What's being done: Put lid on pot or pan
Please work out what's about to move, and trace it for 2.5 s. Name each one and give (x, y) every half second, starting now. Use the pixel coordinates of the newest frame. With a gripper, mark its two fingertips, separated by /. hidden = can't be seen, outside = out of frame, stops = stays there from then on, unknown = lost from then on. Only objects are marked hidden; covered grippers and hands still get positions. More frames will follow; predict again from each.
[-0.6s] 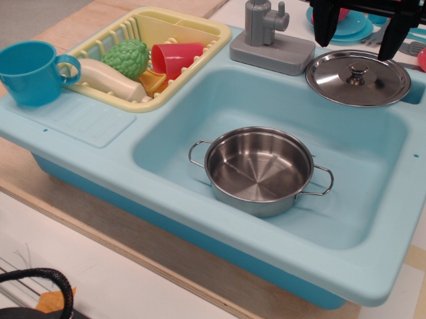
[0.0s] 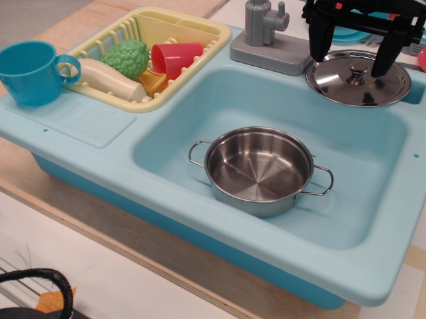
steel pot lid: (358, 78) (358, 78) (358, 78) (348, 86) (312, 106) (276, 131)
black robot gripper: (317, 61)/(377, 76) (325, 69)/(376, 83) (345, 79)/(368, 82) (335, 87)/(358, 91) (298, 109)/(321, 111) (263, 134)/(286, 136)

